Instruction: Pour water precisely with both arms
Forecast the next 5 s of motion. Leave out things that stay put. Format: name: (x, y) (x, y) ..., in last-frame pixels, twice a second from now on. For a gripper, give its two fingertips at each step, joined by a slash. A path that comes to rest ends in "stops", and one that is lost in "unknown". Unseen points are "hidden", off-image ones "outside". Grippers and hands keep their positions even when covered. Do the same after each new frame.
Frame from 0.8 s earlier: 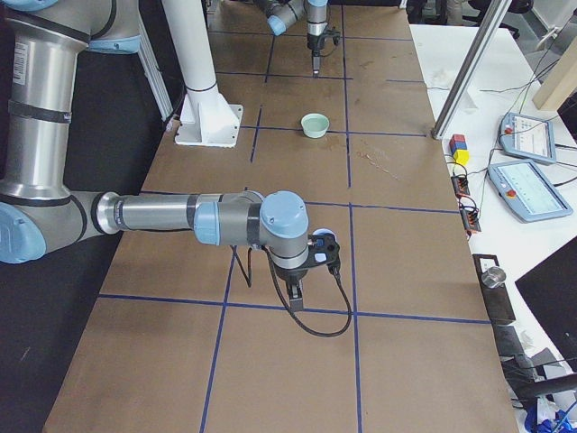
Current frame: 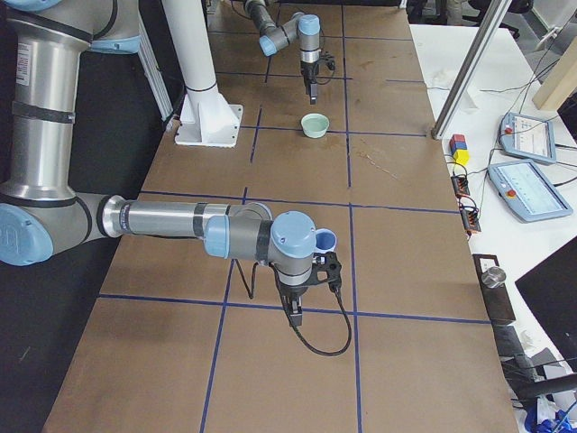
light green bowl: (315, 125) (315, 125) (315, 125) (315, 123) (317, 117) (319, 111) (322, 90) (327, 60) (326, 46) (323, 41) (320, 36)
robot's left gripper: (310, 92)/(314, 102) (309, 104)/(315, 113) (309, 111)/(315, 121) (310, 116)/(313, 121) (312, 118)/(312, 118) (315, 109)/(315, 109) (323, 81)/(323, 81) (328, 52)/(328, 52) (326, 31)/(326, 31) (321, 25)/(321, 26) (321, 31)/(321, 31)
robot's right gripper: (290, 286)/(294, 319) (290, 285)/(294, 317) (290, 285)/(294, 317) (290, 284)/(294, 317) (290, 284)/(294, 317) (290, 284)/(294, 317) (290, 284)/(294, 316) (293, 279)/(298, 311) stops

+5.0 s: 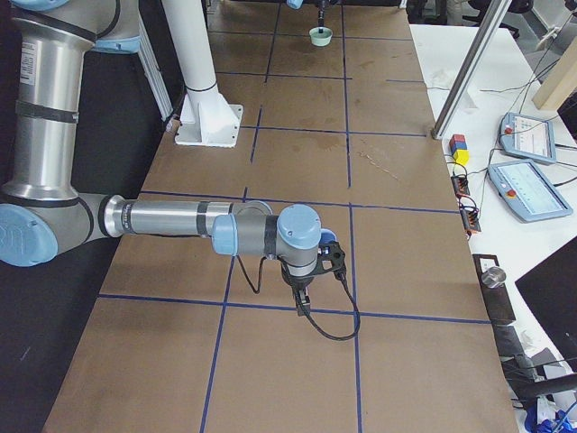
light green bowl: (320, 36) (319, 42) (318, 47) (316, 53) stops
robot's left gripper: (322, 31)/(322, 31) (322, 36)/(322, 36) (320, 43)/(320, 43) (318, 47)/(318, 47) (320, 45)/(320, 47) (325, 33)/(324, 38) (330, 17)/(327, 23) outside/(327, 7) outside stops

